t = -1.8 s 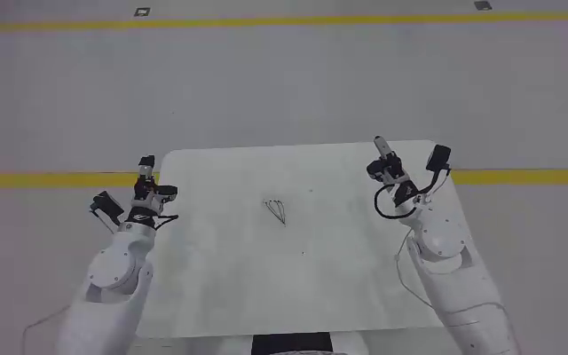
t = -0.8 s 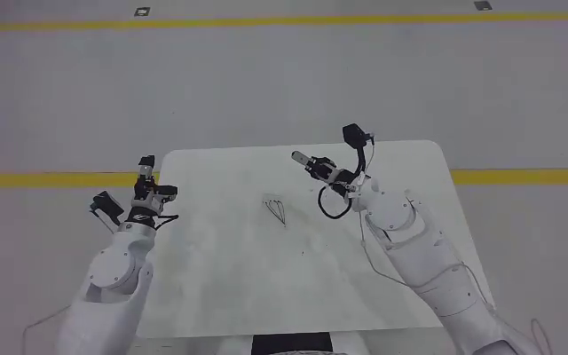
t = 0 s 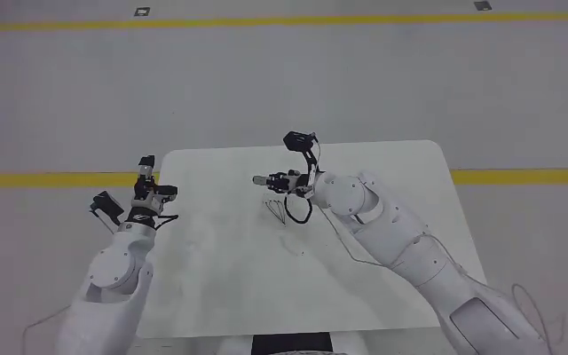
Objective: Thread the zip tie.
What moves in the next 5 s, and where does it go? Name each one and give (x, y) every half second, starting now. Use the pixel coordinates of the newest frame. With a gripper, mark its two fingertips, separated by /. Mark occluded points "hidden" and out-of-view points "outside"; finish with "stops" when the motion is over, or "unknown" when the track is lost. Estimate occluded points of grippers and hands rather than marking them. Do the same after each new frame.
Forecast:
robot's right gripper: (252, 179)/(289, 180) (243, 208)/(284, 191) (238, 214)/(278, 196) (234, 218)/(276, 200) (236, 215)/(278, 199) (243, 211)/(285, 193) (257, 208)/(280, 198) (267, 211)/(276, 207) (267, 213)/(275, 209) stops

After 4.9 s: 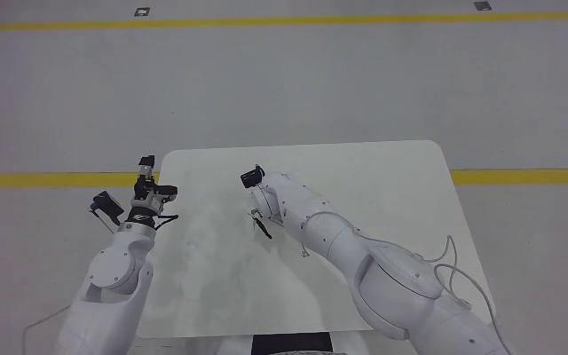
black zip tie: (274, 213) hidden hidden hidden hidden hidden hidden (270, 208) (261, 203) (250, 197) (243, 188)
robot's left gripper: (169, 189)/(149, 158) (169, 189)/(149, 158) (169, 189)/(149, 158) (169, 189)/(149, 158) (169, 189)/(149, 158) (169, 189)/(149, 158) (169, 189)/(149, 158) (169, 189)/(149, 158) (169, 189)/(149, 158) (169, 189)/(149, 158) (194, 192)/(175, 165)
robot's right gripper: (270, 213)/(273, 212) (267, 214)/(275, 210) (265, 211)/(272, 207) (267, 213)/(274, 209) (271, 213)/(272, 213) (271, 210)/(271, 209) (268, 203)/(269, 203) (267, 203)/(267, 203) (256, 199)/(256, 199) (246, 193)/(246, 193) (240, 180)/(240, 181)

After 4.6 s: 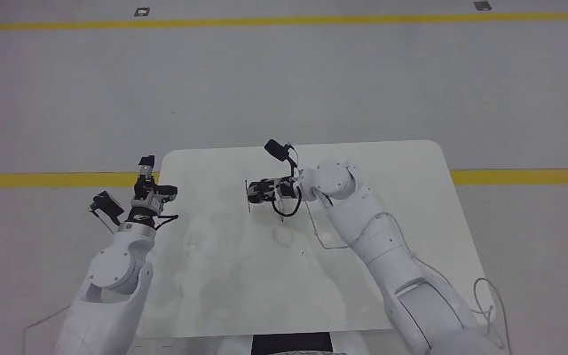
black zip tie: (248, 196) (241, 186) (235, 176) (230, 172) (227, 171) (227, 169) (229, 168) (230, 168) (230, 169) (229, 170) (227, 173)
robot's left gripper: (169, 189)/(149, 158) (198, 194)/(182, 169) (207, 190)/(189, 169) (210, 185)/(201, 168) (214, 188)/(208, 171) (220, 188)/(212, 171) (224, 184)/(219, 172) (230, 181)/(228, 174) (229, 178)/(228, 176) (227, 178)/(227, 178) (225, 180)/(225, 180)
robot's right gripper: (246, 193)/(246, 193) (239, 175)/(239, 176) (237, 170)/(237, 170) (230, 165)/(231, 166) (228, 166)/(228, 166) (228, 164)/(228, 164) (231, 163)/(231, 163) (231, 163)/(231, 164) (233, 163)/(233, 163) (231, 165)/(231, 166) (236, 155)/(243, 176)

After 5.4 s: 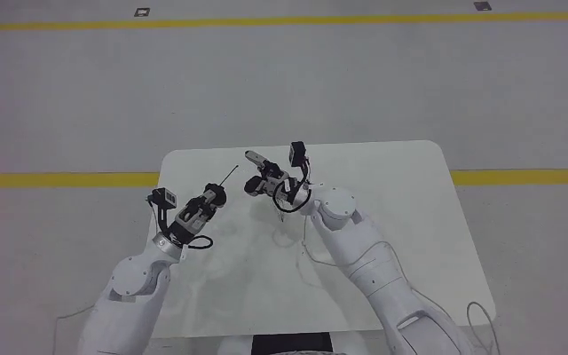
black zip tie: (225, 178) (228, 189) (230, 206) (225, 209) (225, 211) stops
robot's left gripper: (221, 187)/(221, 187) (227, 200)/(227, 199) (222, 212)/(222, 212) (211, 217)/(211, 216) (212, 218)/(212, 218) (212, 218)/(212, 218) (212, 218)/(212, 218) (212, 218)/(212, 218) (212, 218)/(212, 218) (212, 218)/(212, 218) (221, 224)/(204, 204)
robot's right gripper: (248, 150)/(248, 184) (261, 150)/(249, 189) (259, 160)/(245, 203) (267, 169)/(251, 215) (267, 171)/(251, 215) (252, 190)/(247, 207) (246, 197)/(242, 214) (243, 200)/(239, 214) (239, 201)/(237, 209) (239, 204)/(239, 204) (238, 206)/(237, 207)

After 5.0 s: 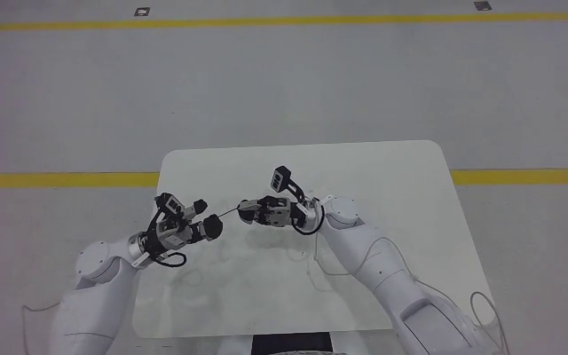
black zip tie: (224, 214) (223, 215) (221, 217) (219, 220) (218, 221) (218, 222) (218, 223) (217, 223) (217, 223) (216, 224) (210, 223)
robot's left gripper: (221, 224)/(204, 204) (222, 232)/(196, 202) (226, 235)/(199, 204) (227, 233)/(198, 203) (230, 233)/(204, 204) (230, 224)/(223, 215) (229, 225)/(226, 219) (228, 222)/(227, 221) (227, 221)/(227, 221) (225, 223)/(225, 222) (217, 223)/(217, 223)
robot's right gripper: (238, 206)/(237, 207) (237, 207)/(237, 207) (236, 207)/(236, 208) (232, 213)/(232, 214) (231, 214)/(231, 214) (232, 215)/(232, 216) (231, 221)/(231, 222) (231, 218)/(231, 219) (232, 219)/(232, 220) (243, 198)/(245, 227) (248, 196)/(250, 226)

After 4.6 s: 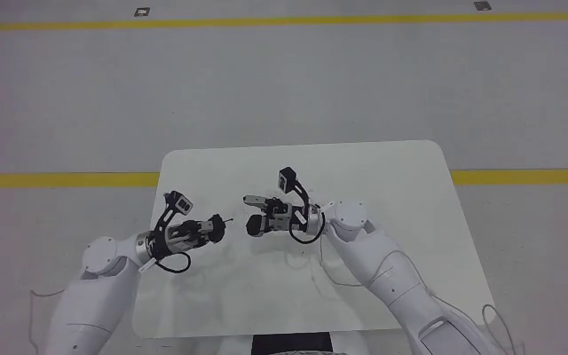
black zip tie: (216, 225) (209, 223) (204, 216) (192, 208) (182, 201) stops
robot's left gripper: (224, 224)/(224, 224) (217, 223)/(217, 223) (213, 216)/(213, 215) (192, 202)/(191, 201) stops
robot's right gripper: (246, 196)/(248, 227) (248, 196)/(250, 226) (243, 199)/(253, 223) (242, 199)/(261, 215) (232, 205)/(270, 194) (240, 199)/(280, 187) (243, 208)/(284, 192) (242, 214)/(283, 197) (249, 208)/(291, 189) (250, 208)/(291, 187) (257, 207)/(284, 193)

